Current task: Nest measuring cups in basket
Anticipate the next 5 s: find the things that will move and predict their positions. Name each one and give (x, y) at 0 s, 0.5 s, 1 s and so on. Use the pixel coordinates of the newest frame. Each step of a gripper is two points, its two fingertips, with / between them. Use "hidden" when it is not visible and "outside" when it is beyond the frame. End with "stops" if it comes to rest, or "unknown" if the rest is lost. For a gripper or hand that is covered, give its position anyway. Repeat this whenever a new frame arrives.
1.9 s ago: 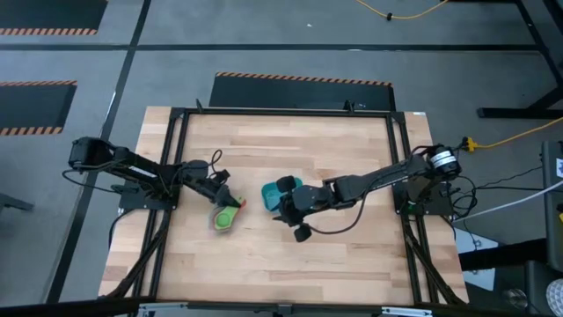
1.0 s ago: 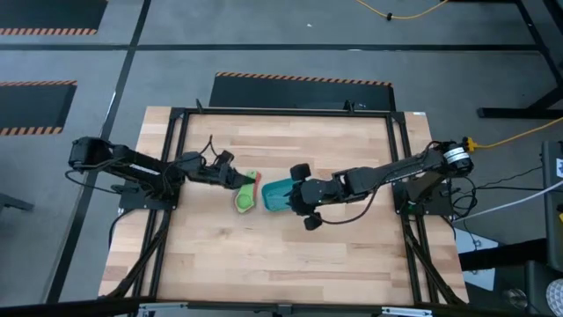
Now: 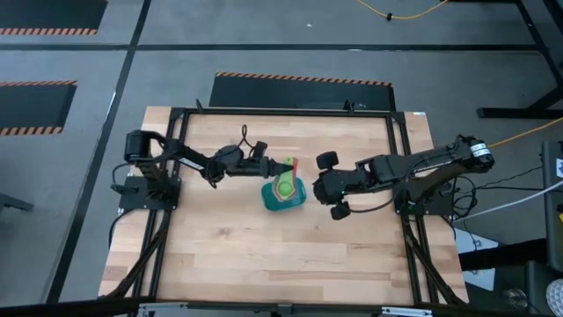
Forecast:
stack of colorful measuring cups: (285, 182) (281, 183) (280, 187) (281, 191) stops
robot's left gripper: (293, 168)/(293, 167) (286, 166)/(286, 165) (288, 174)/(288, 174) (289, 177)/(289, 177) (288, 180)/(289, 179) (288, 183)/(289, 182) (288, 179)/(289, 179) (287, 173)/(288, 173) (287, 172)/(288, 173) (286, 156)/(285, 161) (276, 141)/(275, 148)

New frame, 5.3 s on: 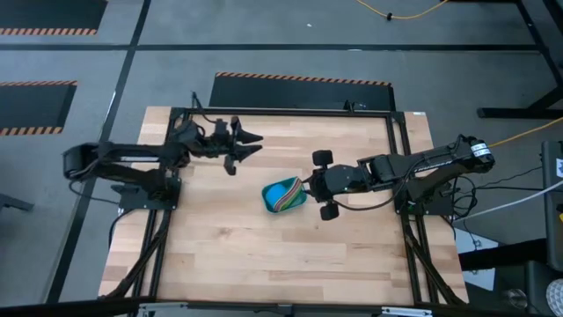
robot's left gripper: (264, 138)/(263, 146) (236, 142)/(237, 150) (216, 143)/(218, 152) (207, 151)/(208, 159) (209, 159)/(209, 167) (216, 163)/(217, 171) (223, 166)/(224, 174) stops
robot's right gripper: (303, 191)/(302, 183) (299, 190)/(298, 182) (299, 190)/(298, 182) (299, 190)/(298, 182) (298, 190)/(298, 182) (294, 191)/(294, 184) (295, 193)/(295, 186) (295, 193)/(295, 186) (295, 193)/(295, 186) (314, 192)/(313, 185) (342, 178)/(342, 171)

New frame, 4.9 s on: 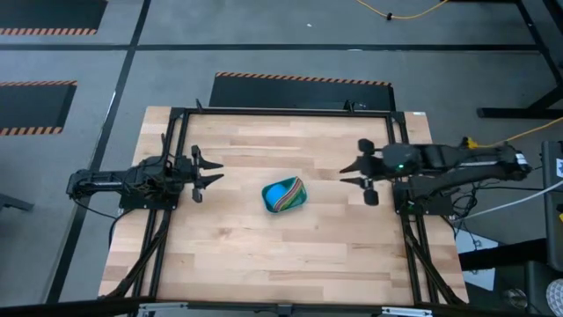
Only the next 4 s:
robot's right gripper: (338, 181)/(338, 174) (353, 182)/(352, 175) stops

